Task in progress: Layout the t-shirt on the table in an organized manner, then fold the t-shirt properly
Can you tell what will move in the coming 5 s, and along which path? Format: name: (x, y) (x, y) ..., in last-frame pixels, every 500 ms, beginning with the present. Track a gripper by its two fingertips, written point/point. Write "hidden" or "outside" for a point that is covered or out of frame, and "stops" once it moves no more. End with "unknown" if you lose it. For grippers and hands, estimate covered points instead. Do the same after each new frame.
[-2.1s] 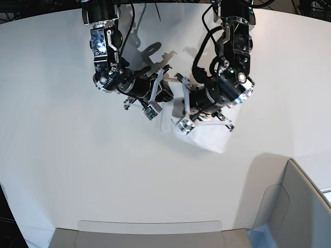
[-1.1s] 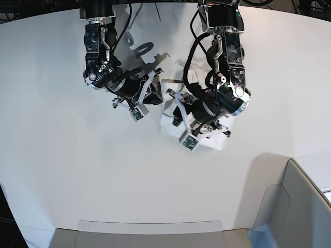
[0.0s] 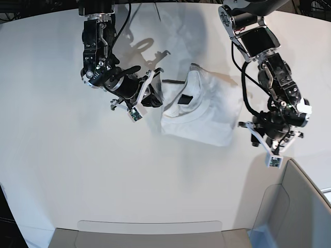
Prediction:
white t-shirt: (201, 107) (201, 107) (201, 107) (201, 107) (202, 108) (204, 109) (207, 108) (213, 105) (224, 101) (244, 97) (244, 97)
robot's left gripper: (260, 144)/(250, 141) (256, 104)/(248, 101) (251, 105)/(246, 103) (253, 110)/(247, 108) (215, 96)/(210, 94) (250, 104)/(245, 102) (242, 151)/(237, 149) (211, 136)/(207, 134) (244, 121)/(240, 119) (287, 115)/(282, 115) (238, 104)/(234, 101)
robot's right gripper: (157, 106)/(156, 107) (160, 123)/(160, 123) (193, 130)/(193, 130) (188, 128)/(187, 128) (186, 128)/(186, 128) (189, 132)/(188, 132) (188, 101)/(187, 101) (184, 87)/(183, 87) (180, 114)/(180, 114) (183, 131)/(183, 131) (143, 144)/(143, 144)

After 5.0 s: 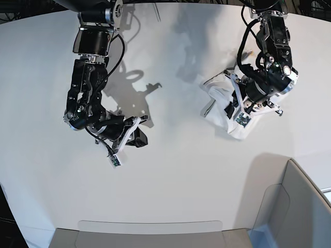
white t-shirt: (244, 97) (244, 97) (247, 98) (258, 100) (261, 99) (265, 98) stops
robot's left gripper: (238, 104)/(234, 101) (209, 81)/(206, 76) (215, 99)/(211, 96) (225, 122)/(221, 120) (247, 130)/(243, 129) (269, 125)/(264, 123) (288, 75)/(288, 75) (300, 47)/(300, 47) (298, 30)/(298, 30) (287, 23)/(287, 23) outside
robot's right gripper: (143, 144)/(143, 144) (128, 136)/(128, 136) (125, 134)/(125, 135) (124, 132)/(124, 132) (123, 132)/(123, 132) (134, 115)/(134, 116) (155, 64)/(155, 64) (153, 40)/(153, 40) (133, 23)/(133, 23) (93, 57)/(93, 57) (76, 24)/(76, 24)

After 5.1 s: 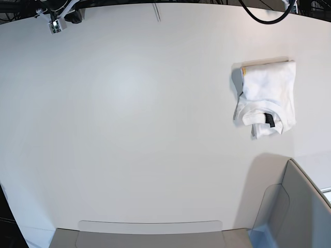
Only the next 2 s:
robot's right gripper: (76, 21)/(76, 21) (56, 3)/(55, 3) outside outside outside

